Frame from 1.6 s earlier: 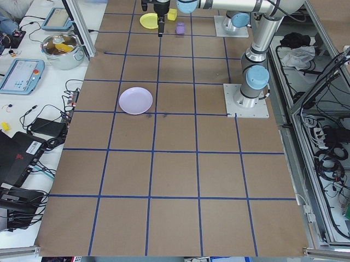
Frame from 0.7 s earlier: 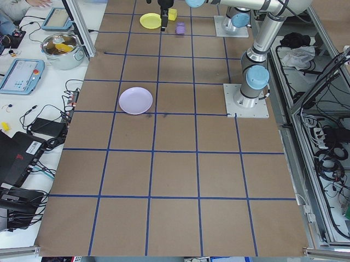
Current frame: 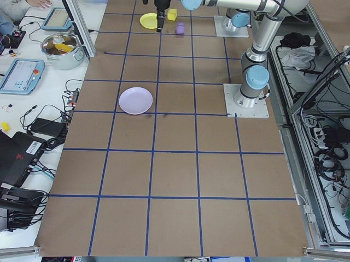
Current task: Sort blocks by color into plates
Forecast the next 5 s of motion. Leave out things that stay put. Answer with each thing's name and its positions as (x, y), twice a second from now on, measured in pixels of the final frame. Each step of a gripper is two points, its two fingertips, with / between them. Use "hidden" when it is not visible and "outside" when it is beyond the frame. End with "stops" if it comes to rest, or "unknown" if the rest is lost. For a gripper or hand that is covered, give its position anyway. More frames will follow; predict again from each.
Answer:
robot's left gripper: (159, 32)/(158, 20) (158, 32)/(157, 20) (157, 33)/(157, 21) (156, 33)/(156, 21) (156, 33)/(156, 21) (156, 33)/(156, 21) (156, 33)/(156, 21) (156, 33)/(156, 21) (158, 34)/(158, 22) (159, 38)/(160, 28) (159, 39)/(159, 28)

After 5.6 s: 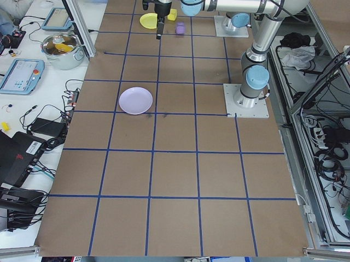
robot's left gripper: (158, 39)/(158, 28) (155, 40)/(156, 30) (151, 42)/(152, 32) stops

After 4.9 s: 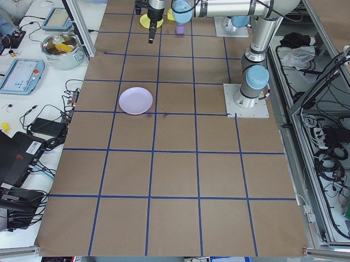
robot's right gripper: outside outside (166, 3)/outside (165, 3)/outside outside outside stops

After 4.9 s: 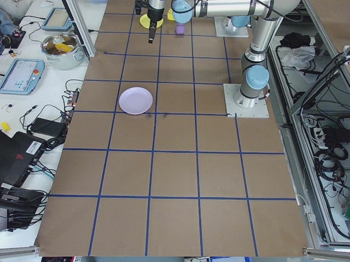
robot's right gripper: outside outside outside outside outside (171, 0)/outside (169, 8)/(173, 1) (171, 13)/(174, 6) (174, 14)/(174, 13) (172, 12)/(172, 12) (163, 3)/(163, 3)

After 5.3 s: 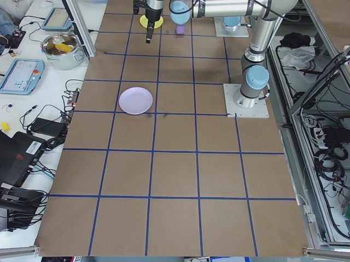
purple block: (180, 28) (180, 28) (180, 28) hidden hidden (180, 28) (180, 28) (180, 28) (178, 26) (175, 23) (173, 24)
robot's left gripper: (148, 43)/(149, 32) (147, 45)/(149, 35) (146, 55)/(147, 45) (145, 63)/(146, 53) (146, 60)/(147, 49) (150, 54)/(150, 43) (158, 49)/(158, 38) (163, 46)/(162, 35) (166, 42)/(165, 31) stops
robot's right gripper: (159, 3)/(159, 3) (152, 10)/(152, 8) (152, 14)/(153, 8) (156, 7)/(157, 0) (168, 17)/(167, 10) (178, 26)/(176, 19) (180, 26)/(179, 19) (182, 28)/(180, 21) (183, 28)/(183, 25) (182, 26)/(182, 26) (175, 18)/(175, 18)

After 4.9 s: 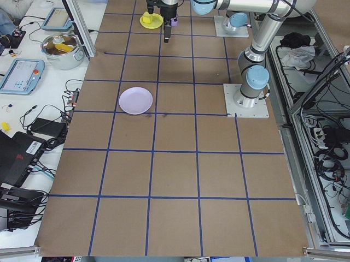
purple block: (173, 21) (170, 34) (166, 47) (166, 54) (166, 59) (166, 64) stops
robot's left gripper: (165, 42)/(165, 31) (165, 42)/(165, 30) (165, 42)/(165, 31) (165, 46)/(165, 35) (165, 47)/(165, 35) (165, 47)/(165, 36) (160, 46)/(160, 34) (155, 42)/(157, 30) (154, 50)/(156, 39) (160, 59)/(161, 50) (162, 65)/(163, 55)
robot's right gripper: (176, 19)/(176, 19) (172, 24)/(172, 24) (170, 42)/(170, 42) (170, 59)/(170, 54) (170, 59)/(171, 52) (172, 45)/(171, 38) (169, 17)/(166, 10) (169, 4)/outside outside stops

